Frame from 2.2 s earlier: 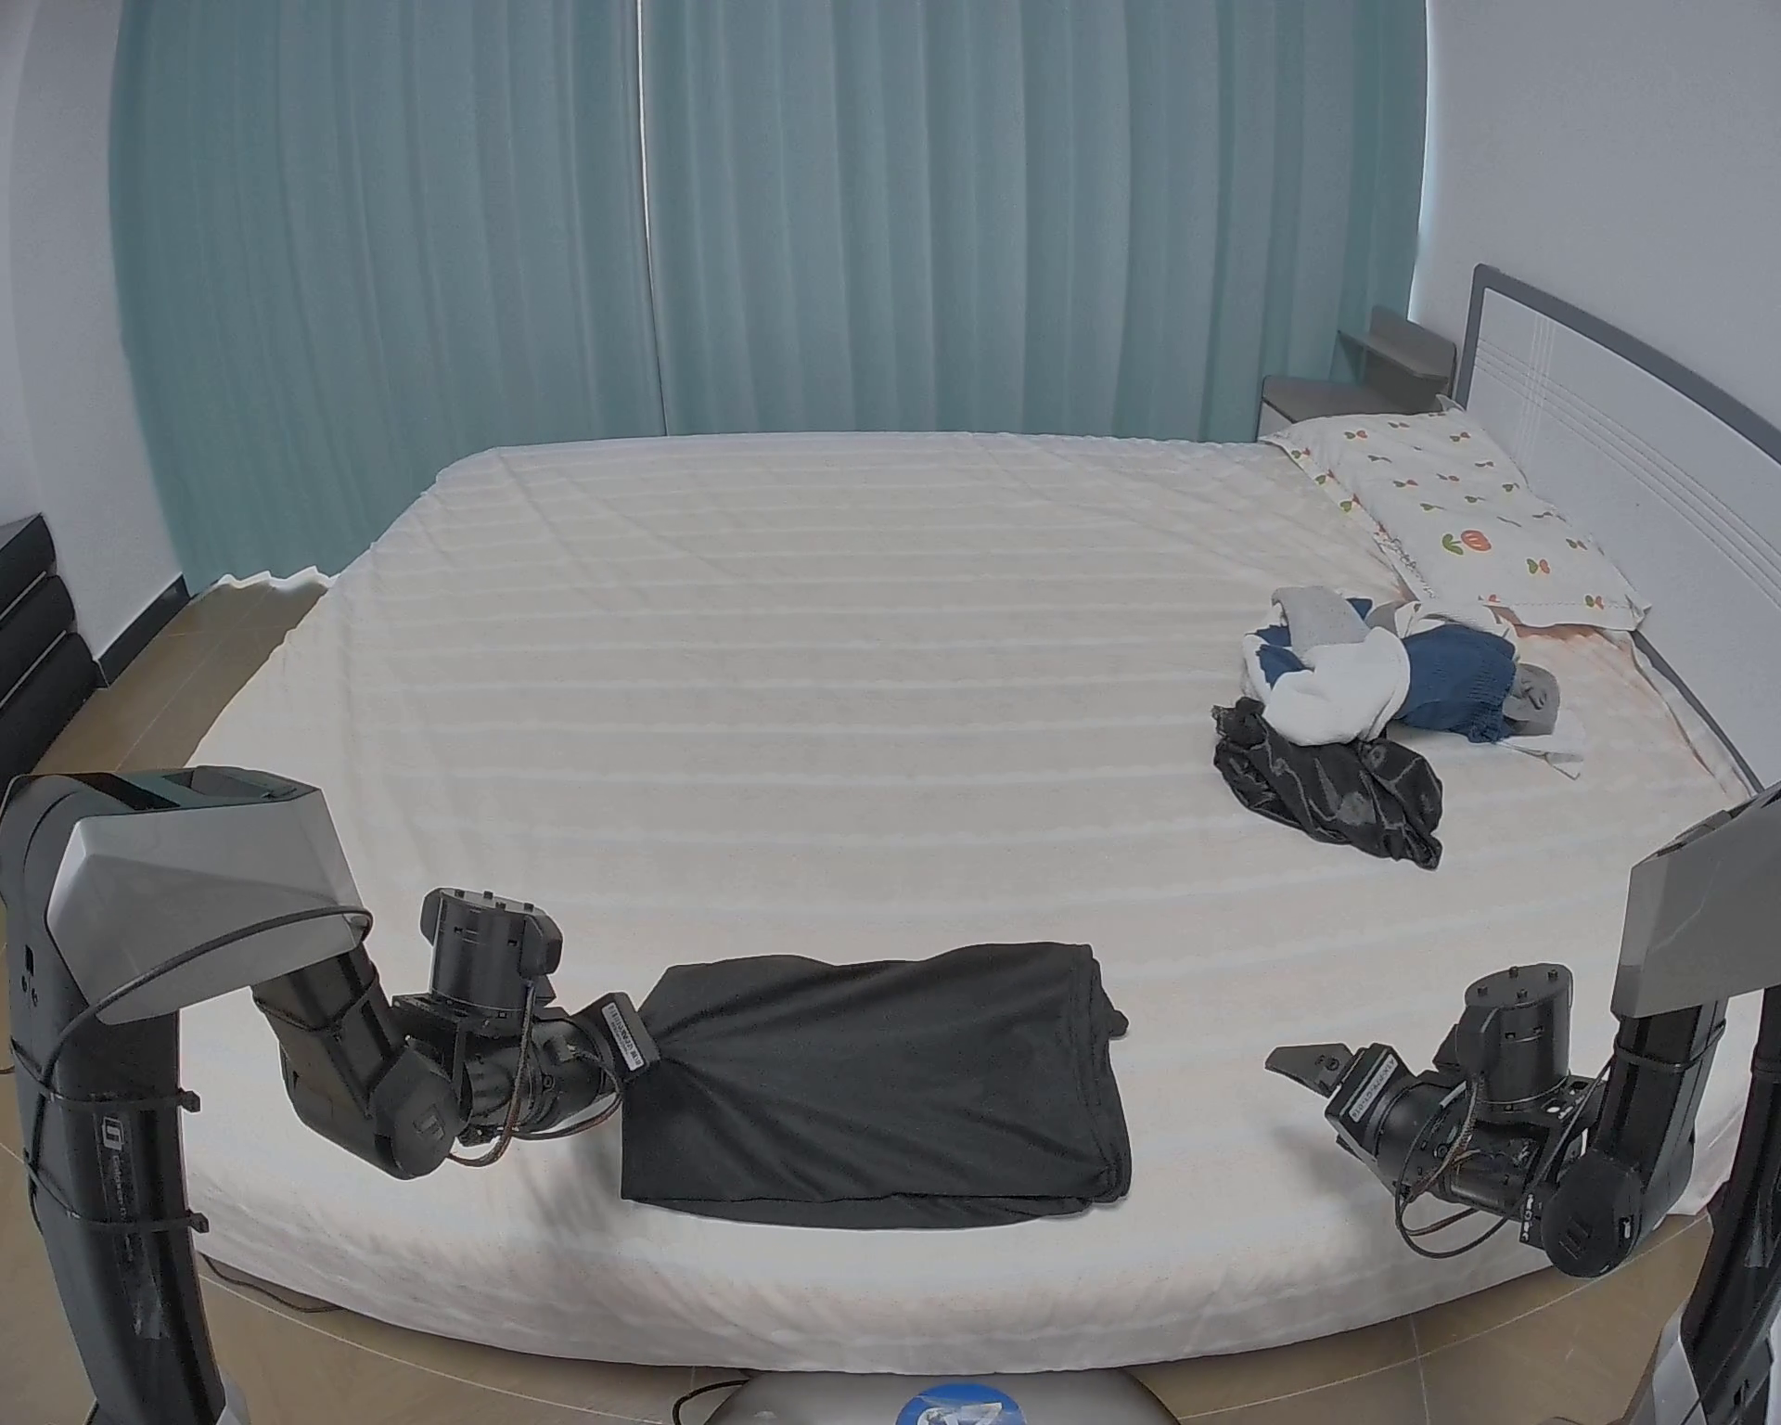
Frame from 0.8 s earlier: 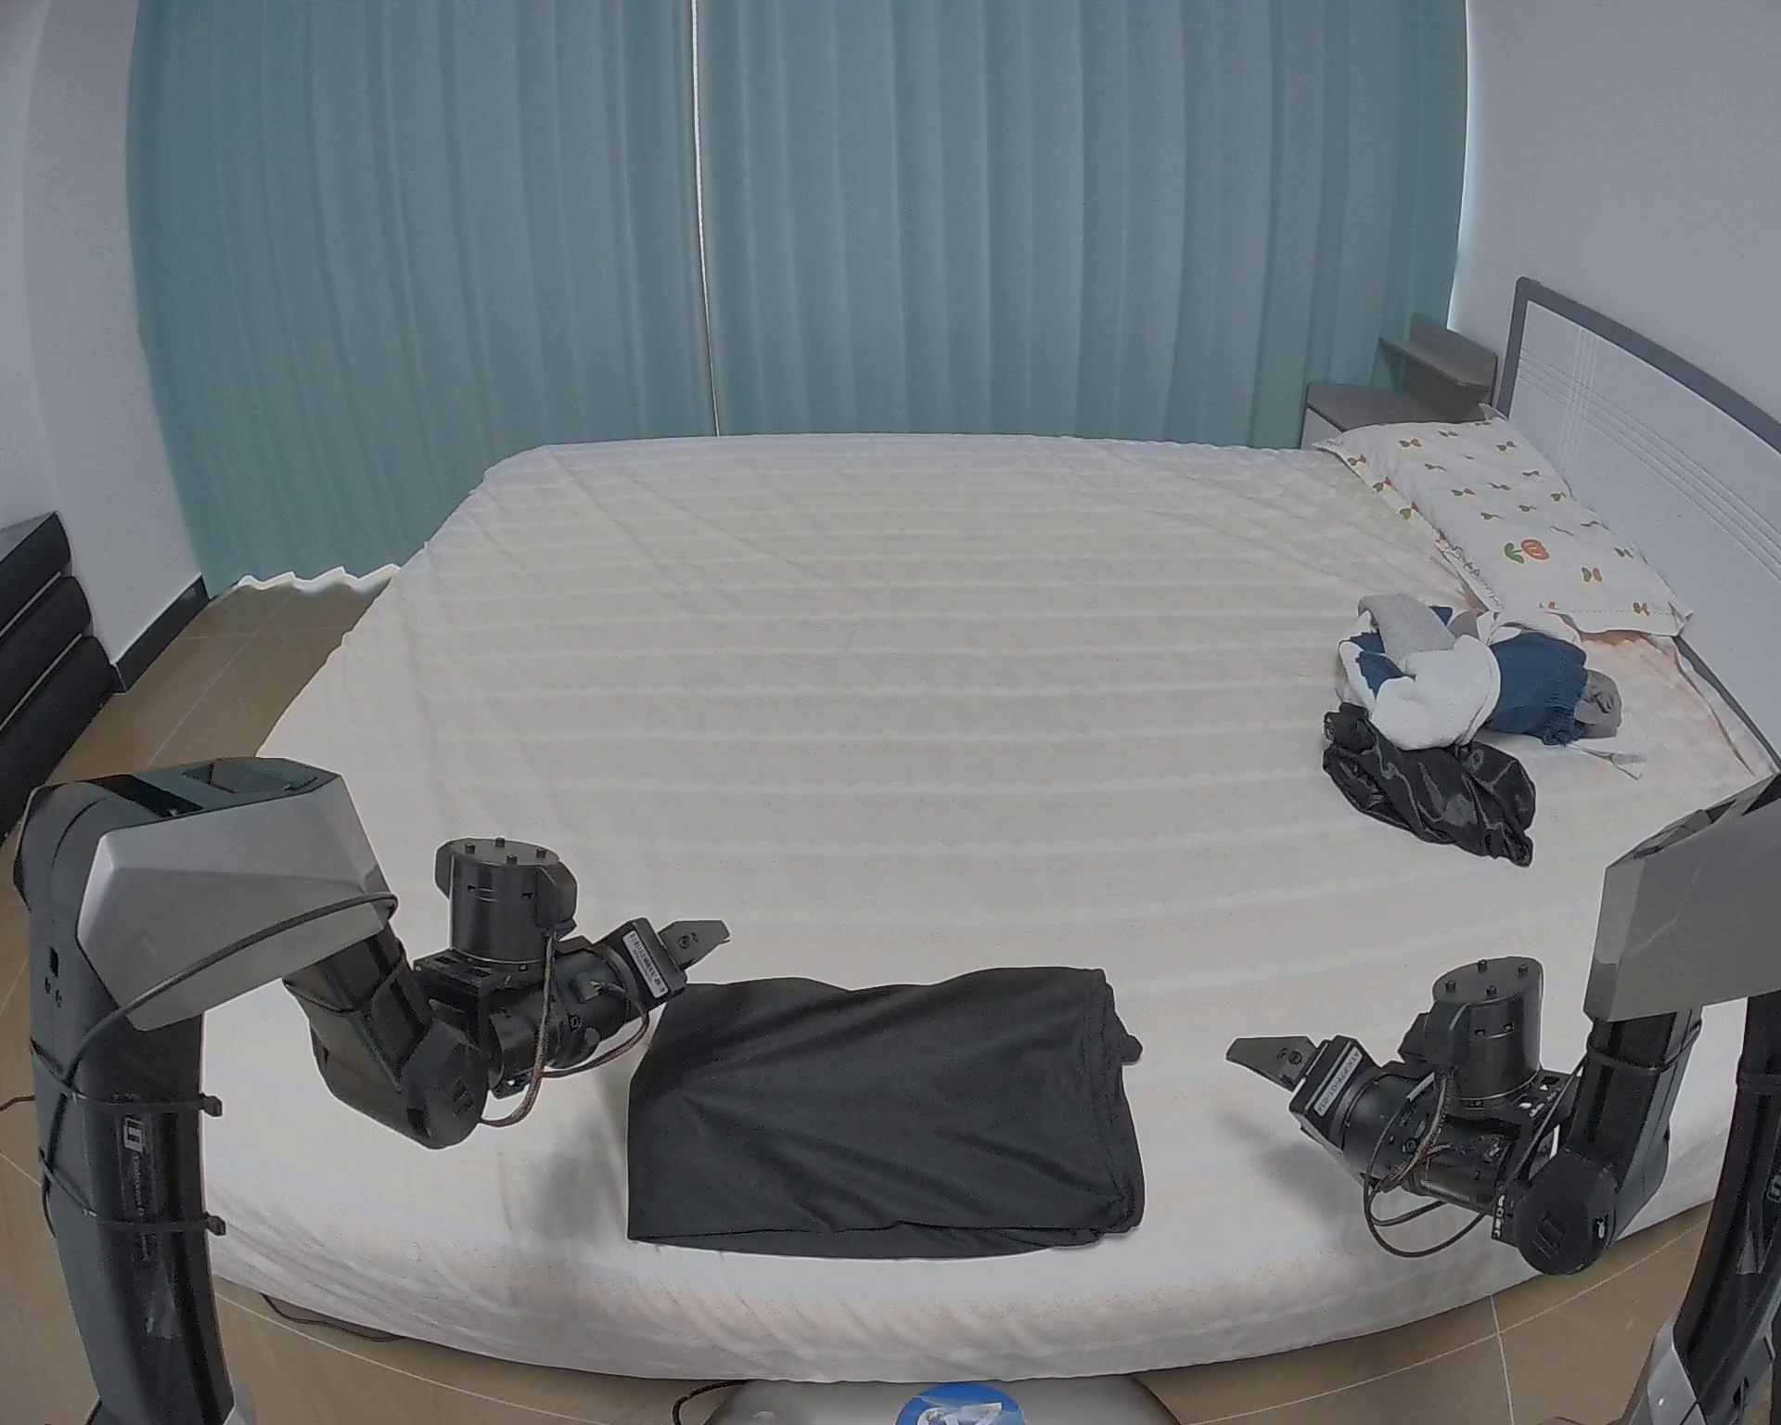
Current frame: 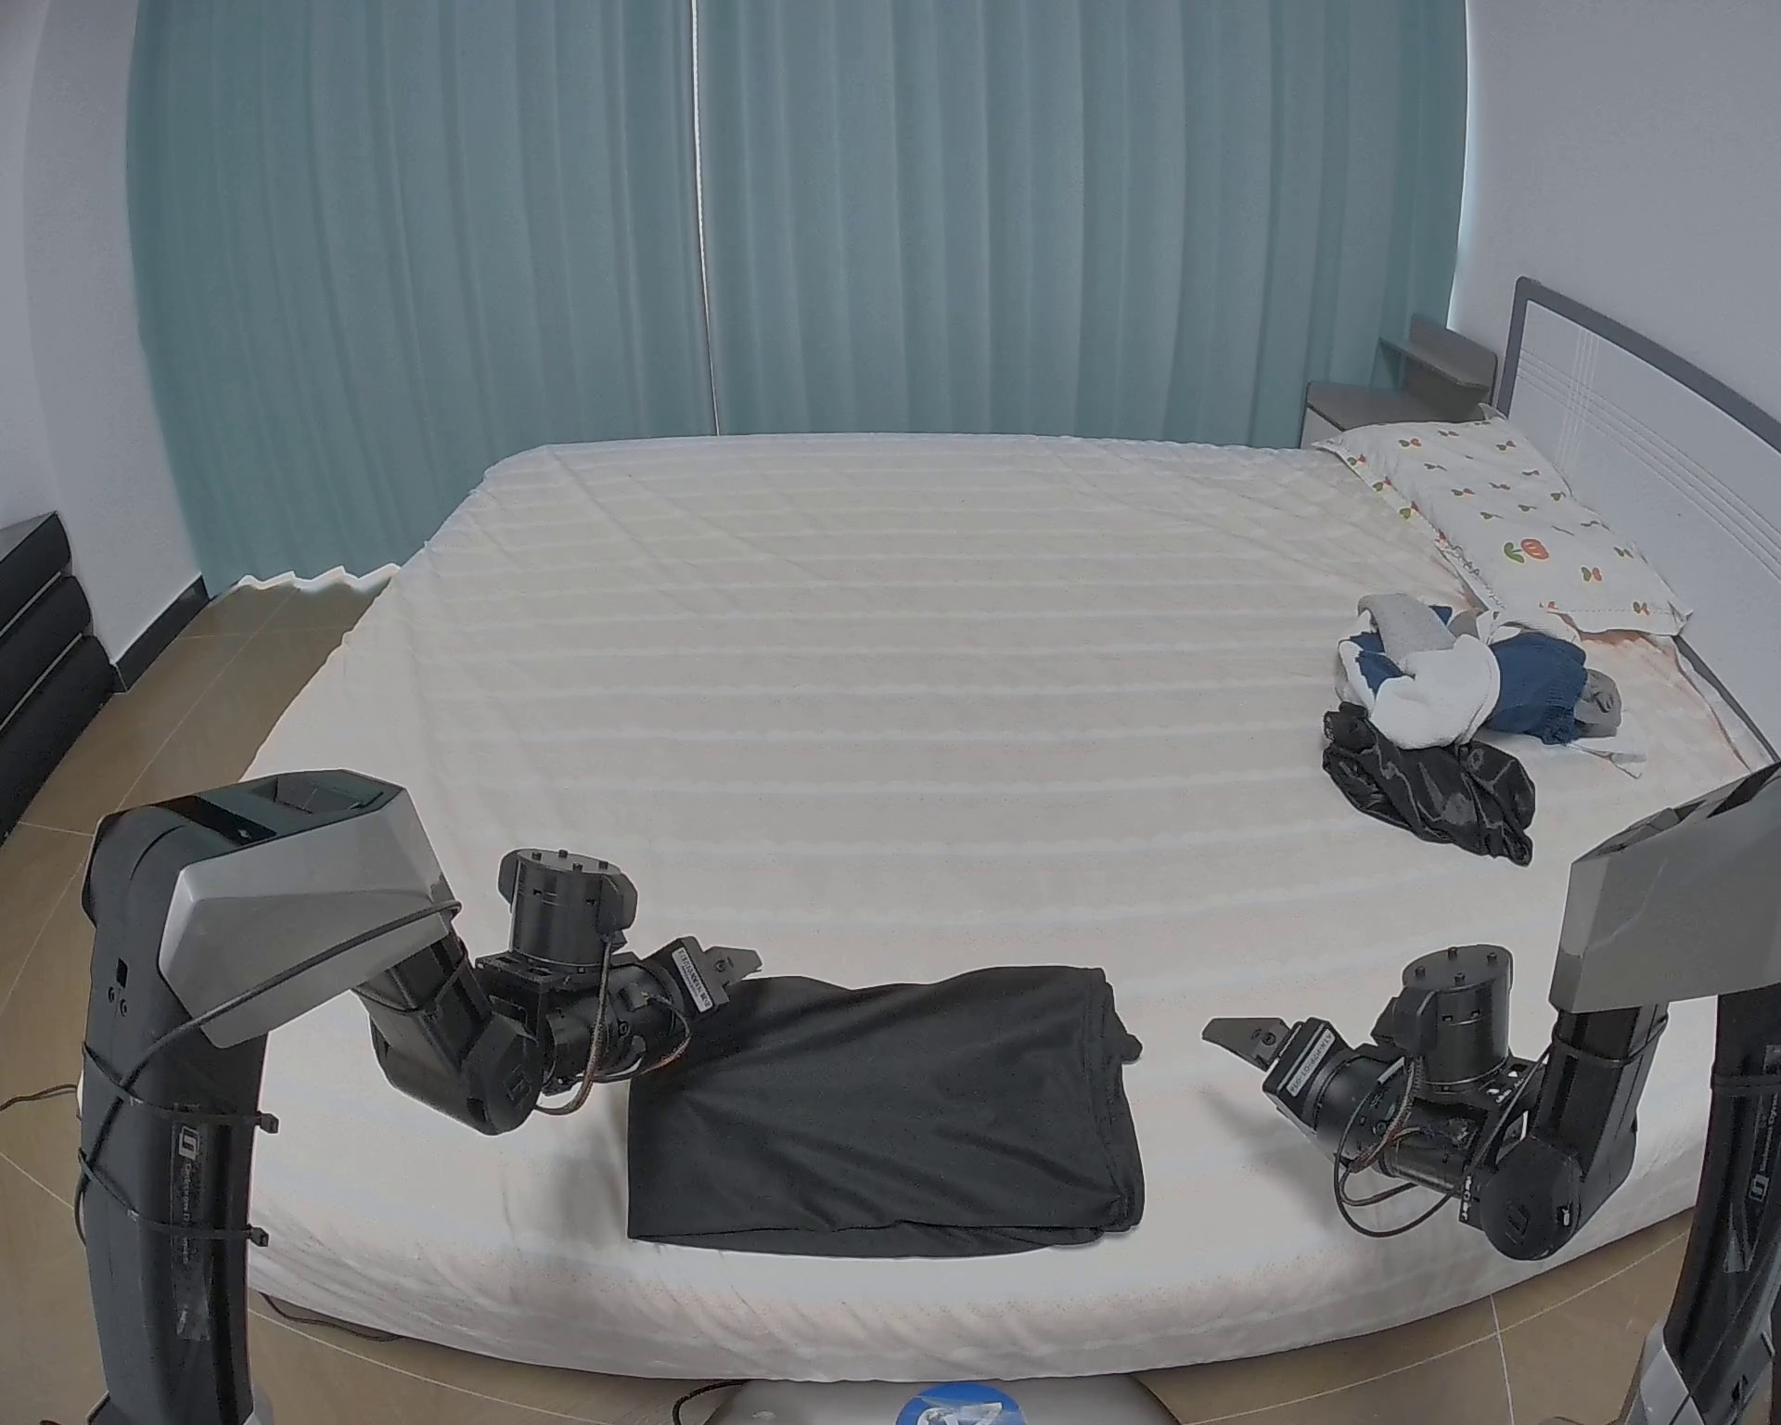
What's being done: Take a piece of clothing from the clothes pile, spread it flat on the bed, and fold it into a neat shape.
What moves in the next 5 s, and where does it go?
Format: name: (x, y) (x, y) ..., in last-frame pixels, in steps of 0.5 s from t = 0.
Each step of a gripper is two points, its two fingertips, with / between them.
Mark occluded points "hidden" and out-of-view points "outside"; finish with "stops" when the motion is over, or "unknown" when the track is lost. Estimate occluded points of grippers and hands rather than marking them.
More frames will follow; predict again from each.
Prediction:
robot's left gripper: (674, 1005)/(755, 959) (685, 975)/(691, 971) (675, 980)/(682, 975) (670, 986)/(675, 982) (668, 983)/(674, 978) (658, 975)/(675, 962) (616, 1001)/(702, 937) (599, 1005)/(679, 934) stops
robot's right gripper: (1215, 1019)/(1284, 1093) (1191, 1004)/(1265, 1072) (1101, 941)/(1184, 1003) (1036, 923)/(1096, 960) (1079, 920)/(1084, 923) (1085, 908)/(1093, 913) (1058, 920)/(1144, 971) (1055, 1107)/(1153, 1125) (1119, 1160)/(1127, 1161) (1102, 1157)/(1178, 1159) (1088, 949)/(1179, 984)

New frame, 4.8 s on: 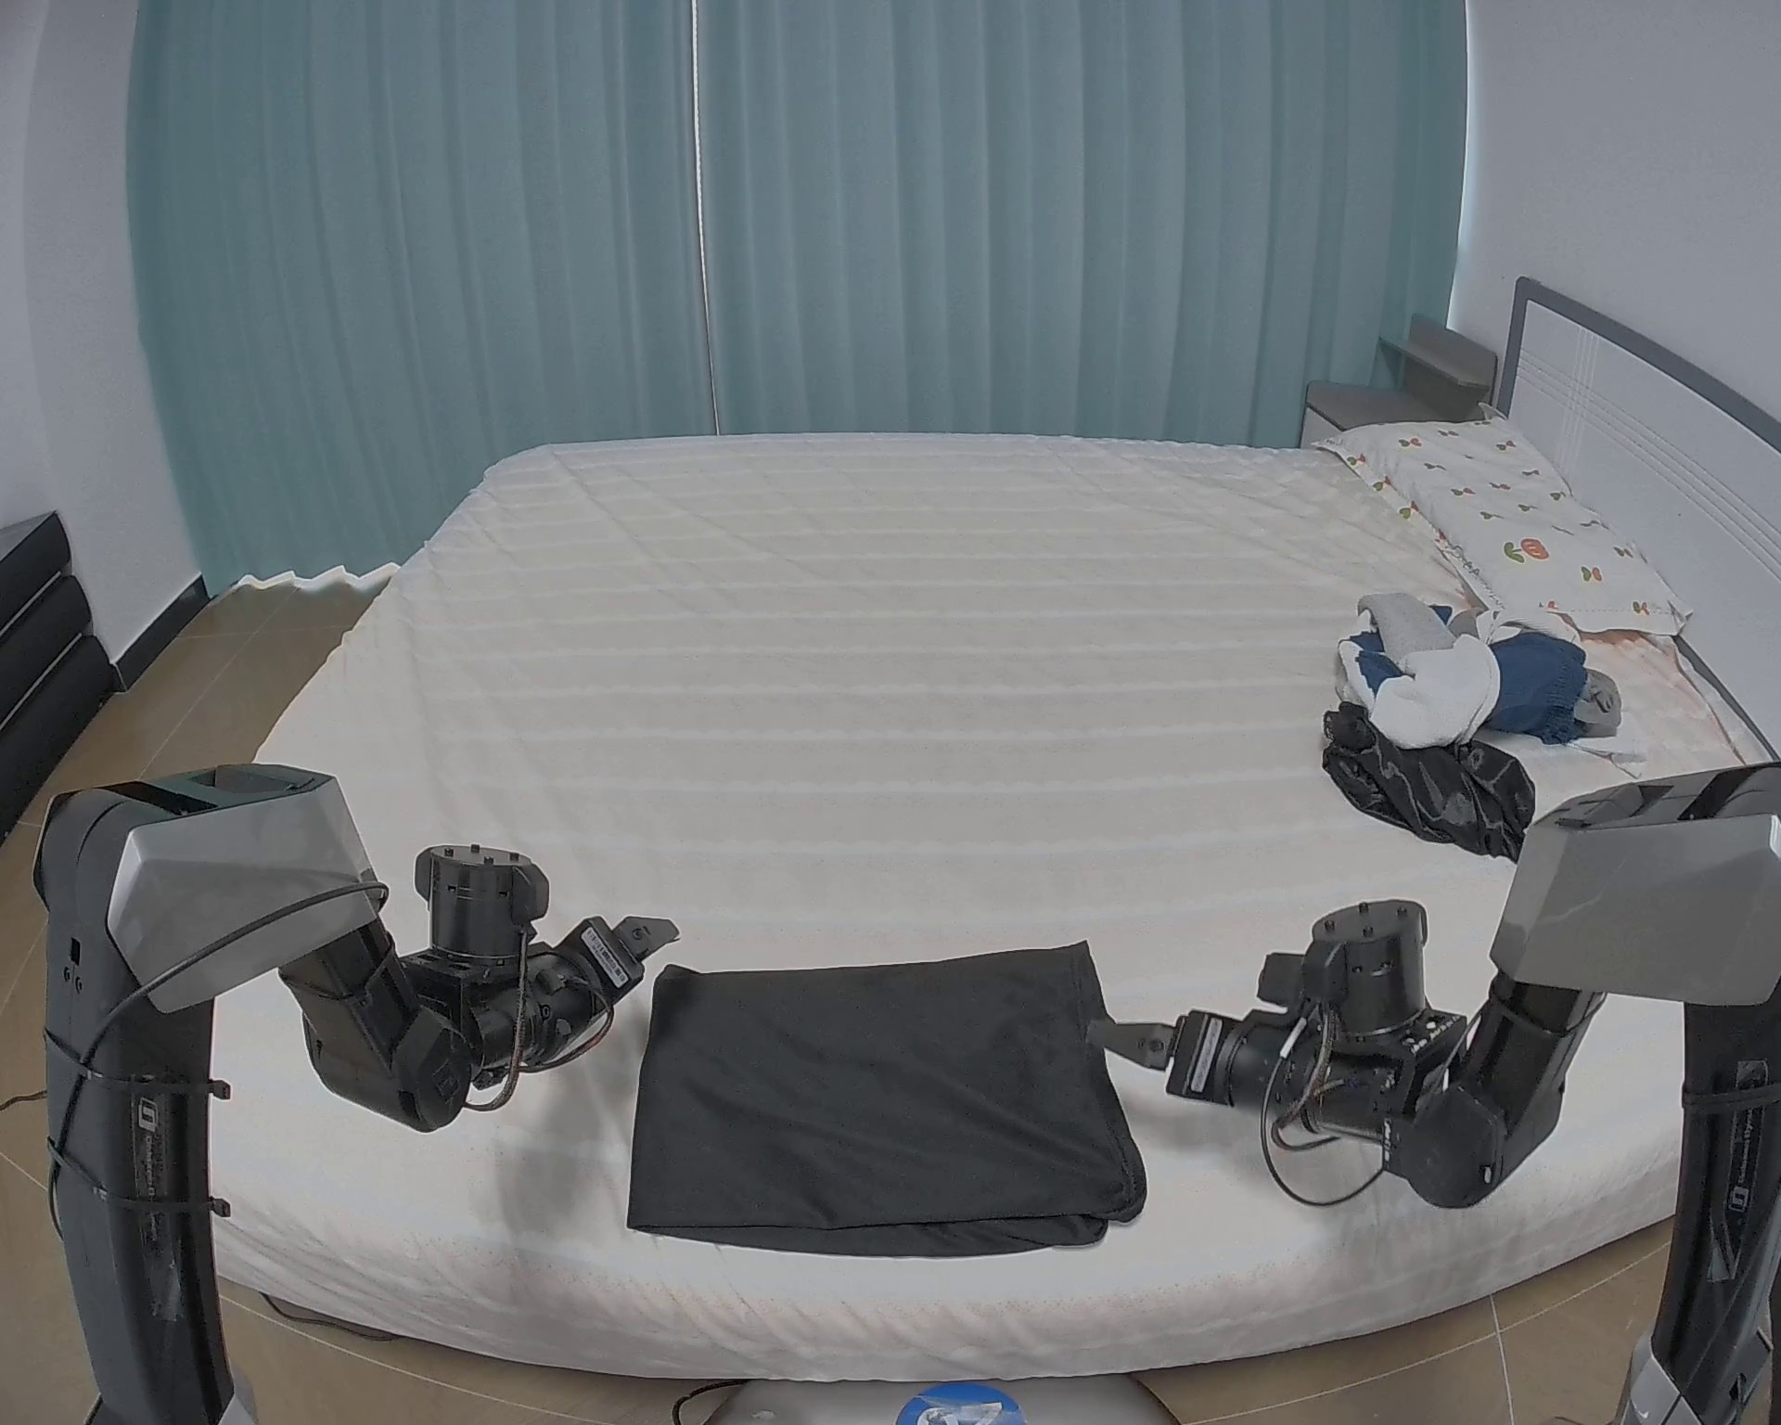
robot's left gripper: (594, 1001)/(673, 930) (595, 999)/(675, 927) (595, 999)/(675, 928) (595, 999)/(675, 928) (595, 999)/(674, 927) (593, 1000)/(673, 929) (549, 959)/(635, 887) (364, 844)/(457, 764) (141, 875)/(230, 822) (13, 1043)/(107, 1047) outside/(34, 1104)
robot's right gripper: (1098, 1021)/(1192, 1045) (1045, 908)/(1137, 946) (1044, 926)/(1073, 937) (1076, 913)/(1081, 915) (1086, 917)/(1090, 919) (1073, 905)/(1163, 945) (1230, 910)/(1318, 958) (1435, 843)/(1518, 882) (1589, 1019)/(1673, 998) (1648, 1208)/(1742, 1150) (1685, 1195)/outside

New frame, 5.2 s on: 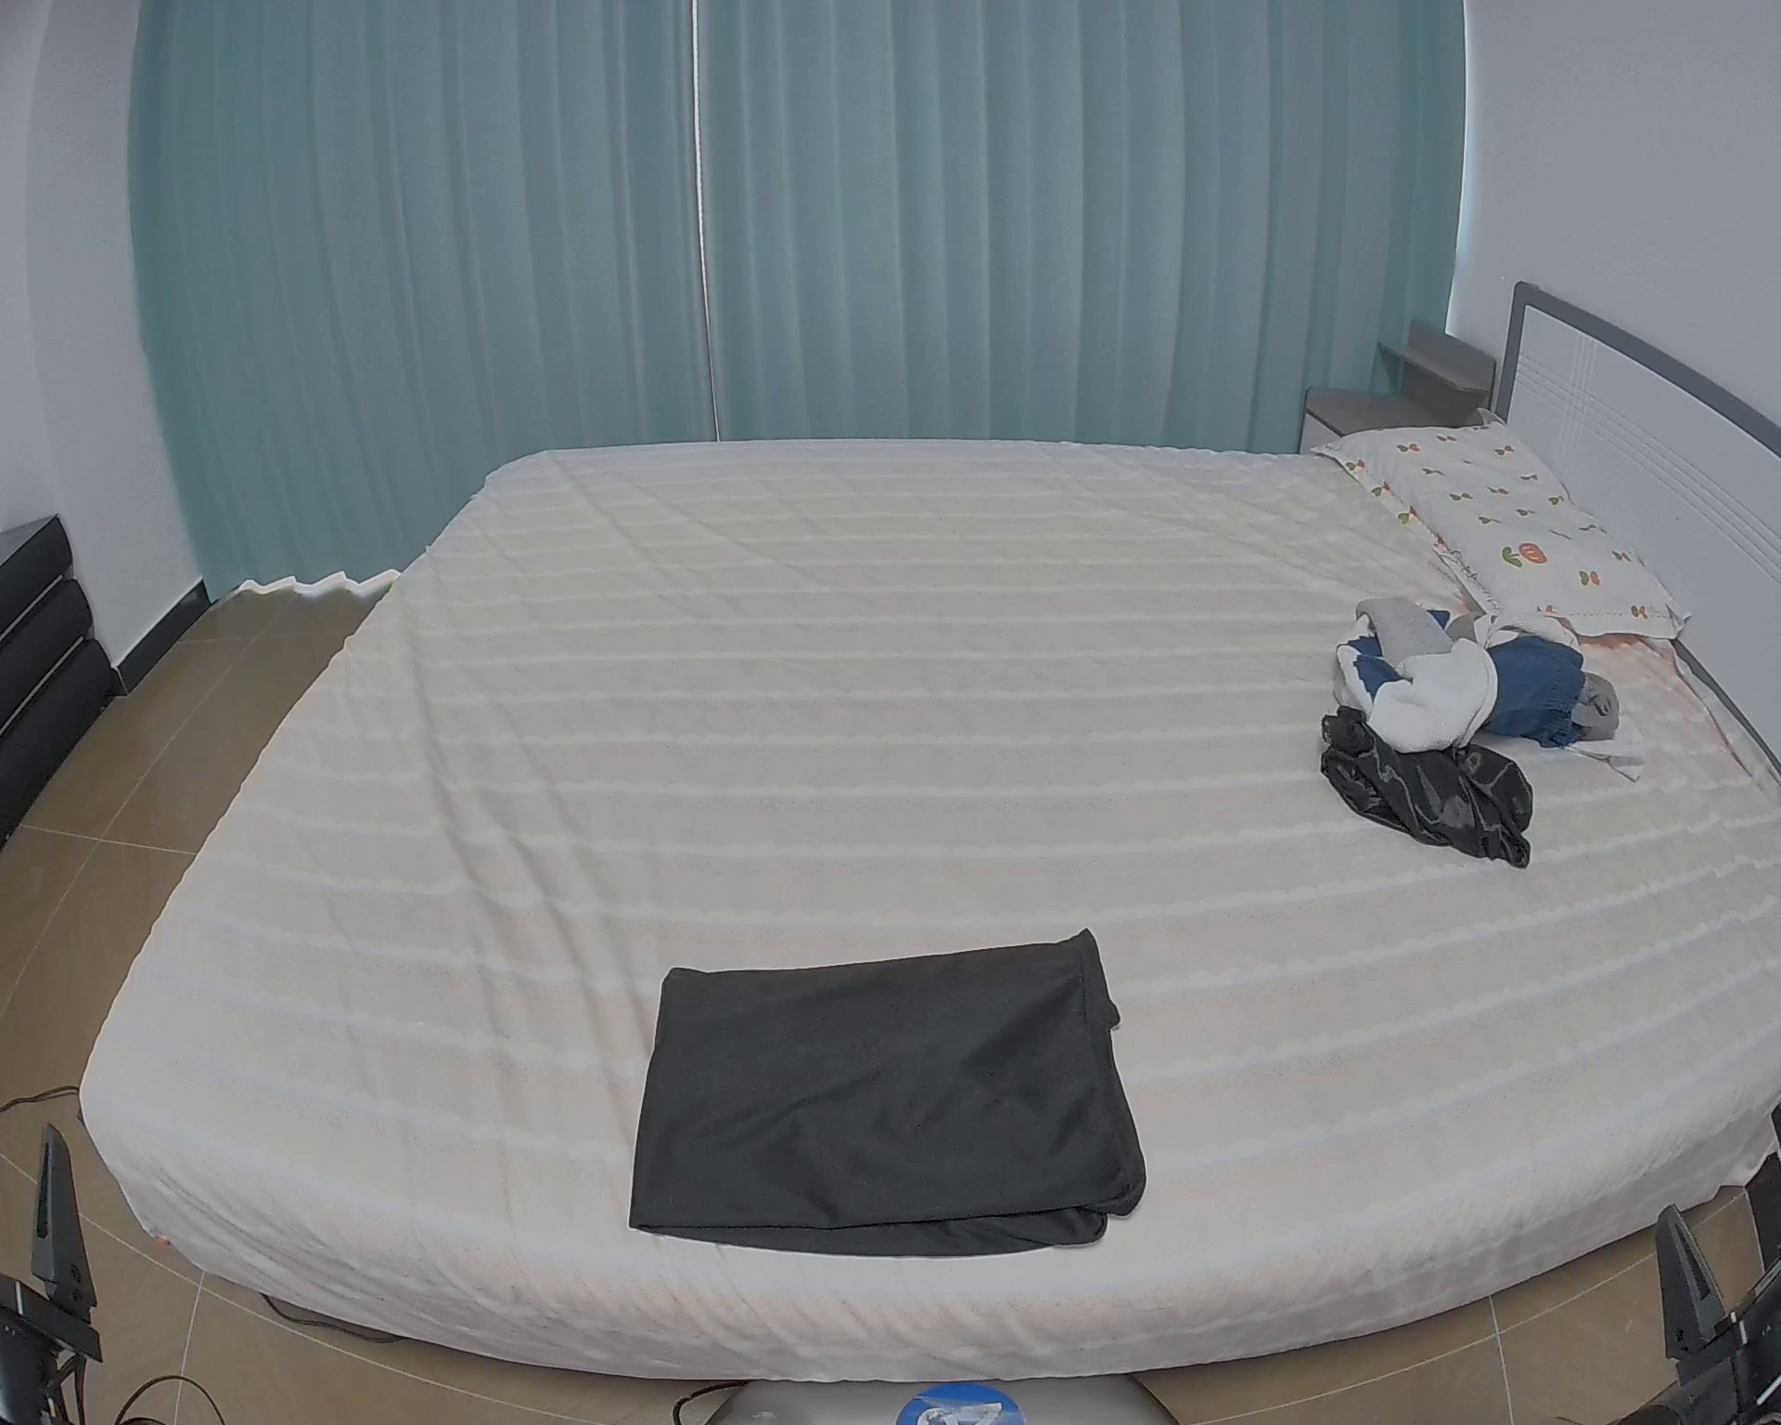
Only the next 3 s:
robot's left gripper: outside/(52, 1129) (32, 1157)/(149, 1204) (60, 1167)/(181, 1229) (32, 1161)/(157, 1212) (50, 1173)/(165, 1217) (78, 1187)/(202, 1248) (78, 1187)/(202, 1247)
robot's right gripper: (1678, 1200)/outside (1662, 1221)/(1766, 1117) (1679, 1196)/(1766, 1128) stops

